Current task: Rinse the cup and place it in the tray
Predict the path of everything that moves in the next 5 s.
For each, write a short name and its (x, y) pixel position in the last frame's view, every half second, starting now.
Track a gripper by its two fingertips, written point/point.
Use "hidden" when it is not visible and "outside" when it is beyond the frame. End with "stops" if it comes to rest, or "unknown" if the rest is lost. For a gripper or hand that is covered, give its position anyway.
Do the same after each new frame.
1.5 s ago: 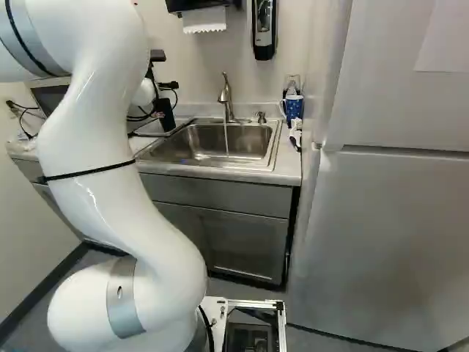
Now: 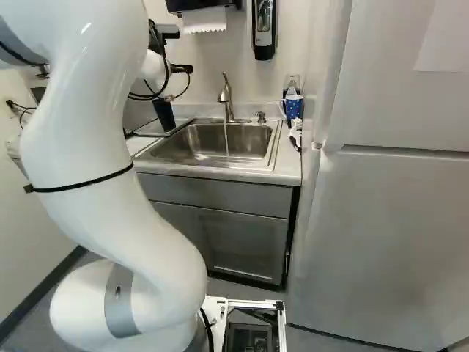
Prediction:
black gripper with orange tips: (158, 76)/(190, 72) (168, 74)/(200, 71) (178, 72)/(210, 69) (188, 70)/(218, 68) (193, 70)/(223, 68) (194, 71)/(224, 69) (195, 73)/(225, 71) stops

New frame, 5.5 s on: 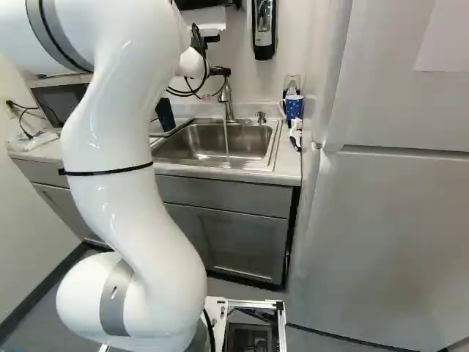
black gripper with orange tips: (198, 77)/(228, 75) (196, 77)/(228, 74) (195, 76)/(227, 74) (194, 76)/(229, 74) (197, 83)/(233, 81) (204, 103)/(239, 101) (204, 115)/(239, 113) (204, 115)/(240, 113) (205, 97)/(240, 95) (205, 83)/(240, 81) (206, 76)/(240, 74)

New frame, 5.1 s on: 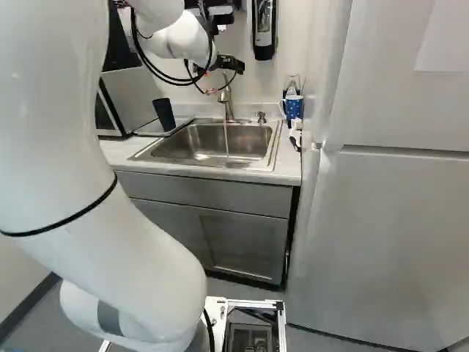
black gripper with orange tips: (206, 75)/(240, 73) (206, 71)/(239, 68) (203, 66)/(234, 64) (200, 64)/(230, 62) (198, 64)/(227, 62) (195, 67)/(225, 65) (194, 74)/(224, 70) (193, 78)/(224, 74) (193, 82)/(224, 79) (194, 84)/(226, 82) (197, 96)/(229, 94)

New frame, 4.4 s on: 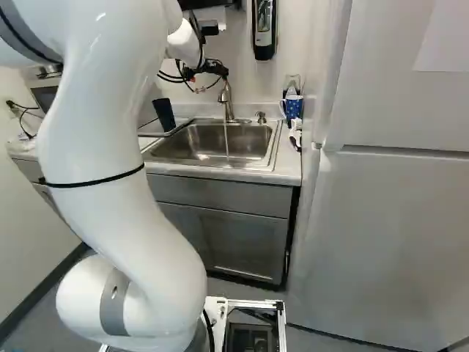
black gripper with orange tips: (193, 82)/(225, 79) (197, 93)/(229, 91) (200, 105)/(232, 103) (203, 116)/(236, 115) (204, 109)/(237, 108) (205, 101)/(238, 99) (204, 84)/(237, 83) (204, 68)/(236, 66) (199, 64)/(231, 61) (196, 65)/(226, 63) (195, 69)/(224, 67)

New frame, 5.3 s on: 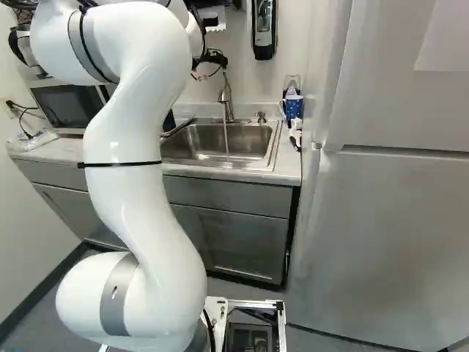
black gripper with orange tips: (196, 72)/(224, 70) (196, 77)/(224, 73) (195, 81)/(224, 76) (197, 80)/(226, 75) (200, 79)/(230, 75) (202, 81)/(234, 78) (204, 89)/(237, 87) (201, 105)/(235, 104) (196, 114)/(232, 113) stops

